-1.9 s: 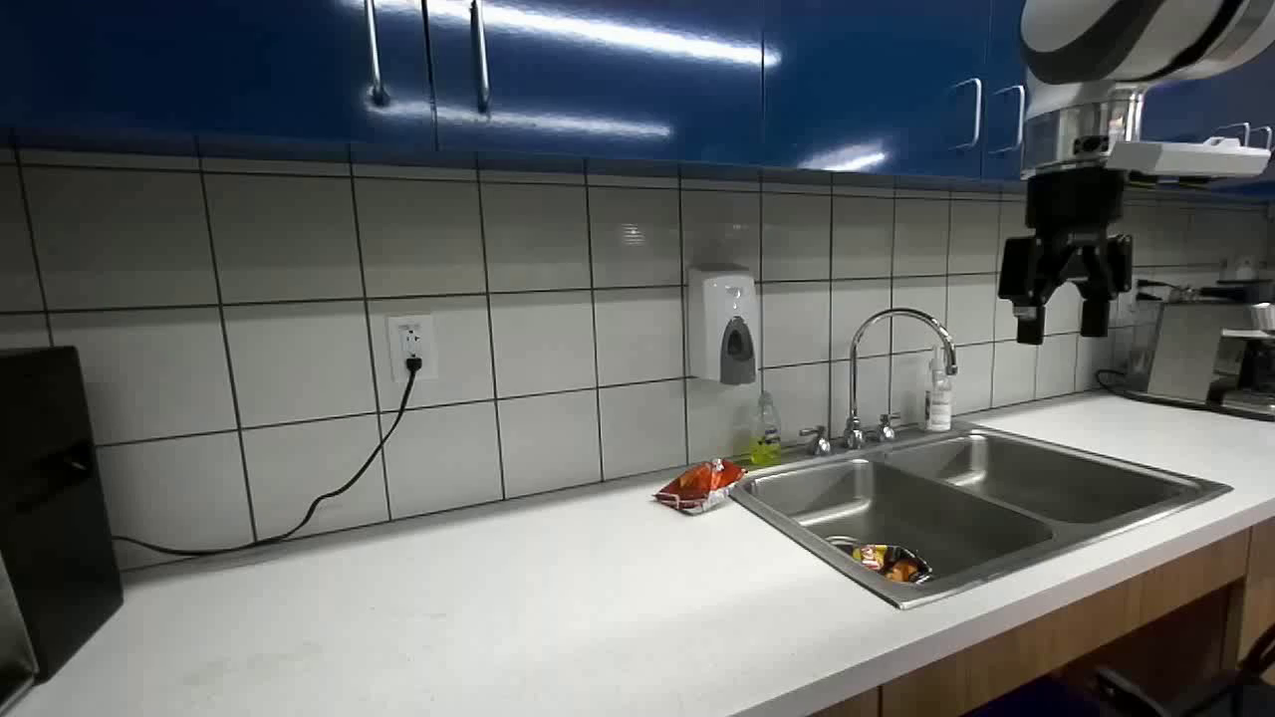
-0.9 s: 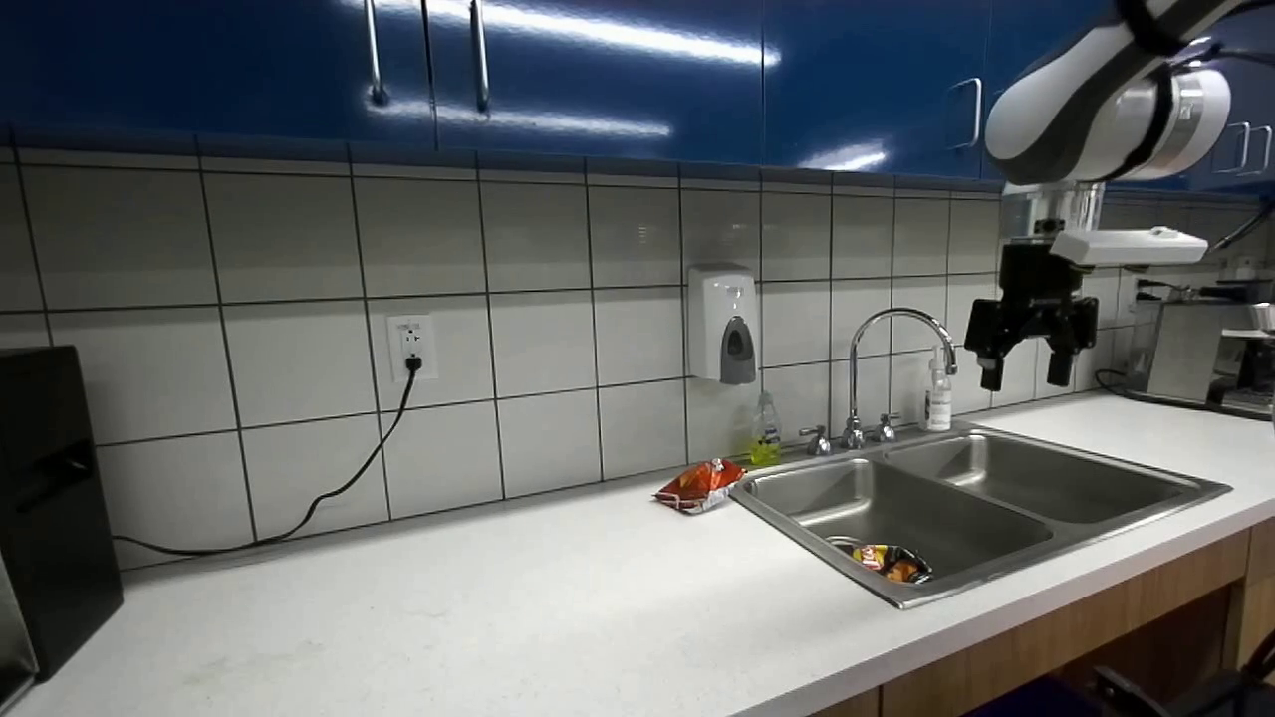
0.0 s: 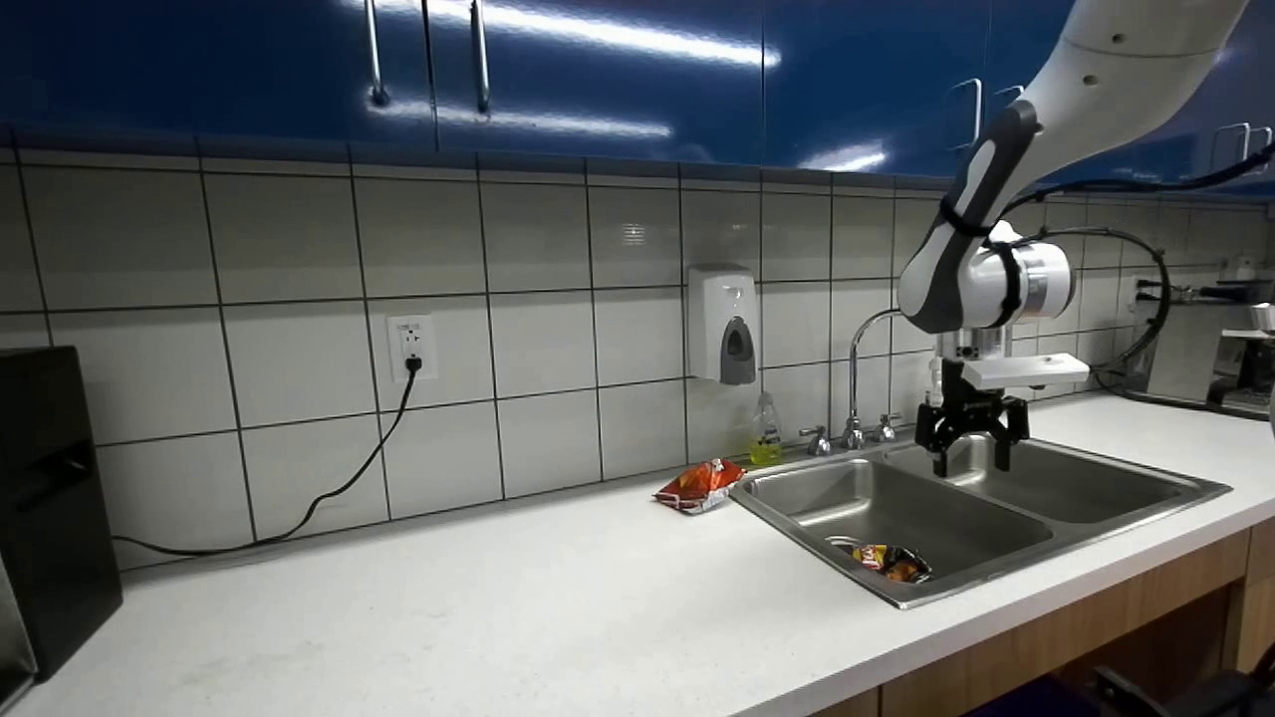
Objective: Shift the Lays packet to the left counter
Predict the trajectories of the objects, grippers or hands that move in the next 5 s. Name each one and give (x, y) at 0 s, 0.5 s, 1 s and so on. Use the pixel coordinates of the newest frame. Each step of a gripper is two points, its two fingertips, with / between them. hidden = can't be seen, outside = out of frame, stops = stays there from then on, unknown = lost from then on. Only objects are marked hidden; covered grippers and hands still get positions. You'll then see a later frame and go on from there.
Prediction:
gripper: (999, 468)/(944, 476) (969, 496)/(919, 507) (957, 507)/(909, 519) (952, 509)/(907, 522) (946, 516)/(912, 535) (944, 521)/(916, 542) (929, 536)/(904, 557) (910, 542)/(890, 565) (900, 547)/(887, 569) (903, 547)/(896, 567) (904, 534)/(901, 553)

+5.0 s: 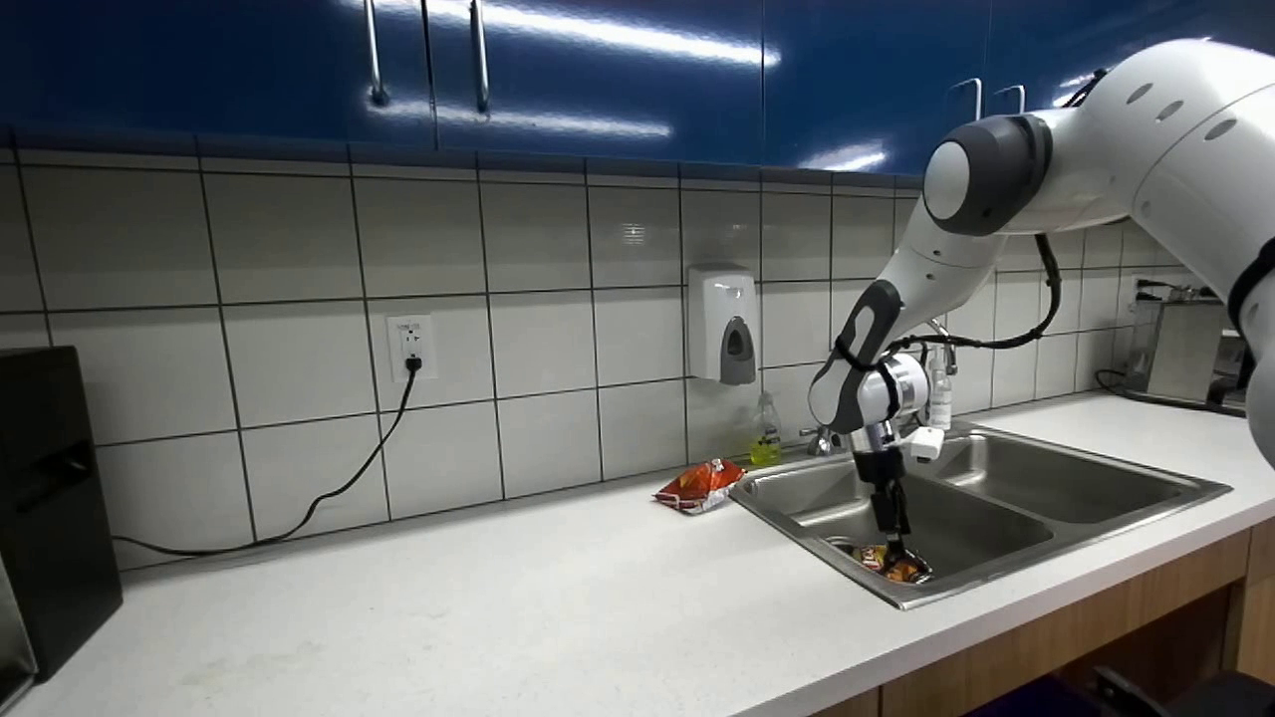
dark Lays chip packet: (890, 566) (890, 566) (890, 566) (892, 567) (892, 568) (892, 566) (885, 543) (886, 505) (885, 485) (864, 498) (830, 531)
gripper: (904, 534)/(901, 553) (898, 533)/(901, 552) (894, 549)/(898, 567) (894, 561)/(897, 572) (896, 569)/(896, 569) (897, 566)/(897, 566) (893, 540)/(893, 540) (894, 497)/(894, 497) (898, 471)/(898, 471) (877, 485)/(876, 486) (842, 519)/(842, 519)

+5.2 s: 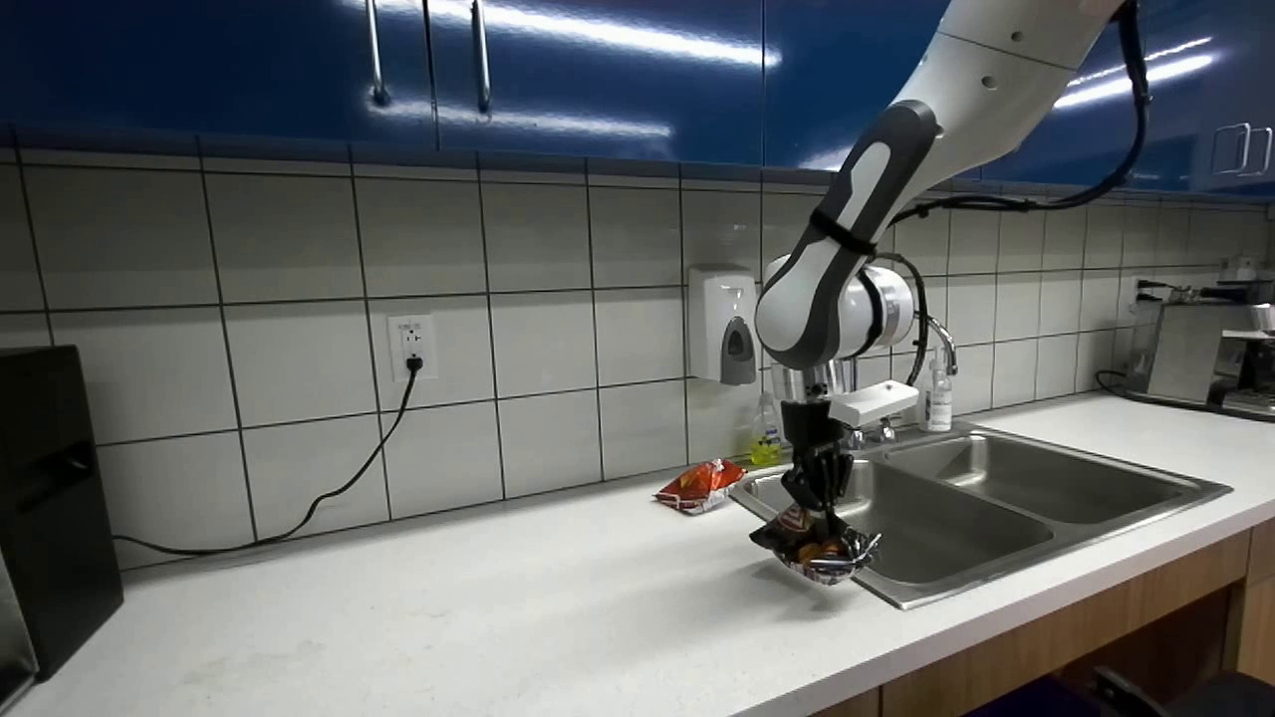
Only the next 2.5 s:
dark Lays chip packet: (815, 546) (803, 569) stops
gripper: (827, 533)/(826, 533) (811, 562)/(811, 562) (814, 553)/(796, 566) (825, 524)/(786, 548) (867, 500)/(822, 520) (910, 472)/(860, 488)

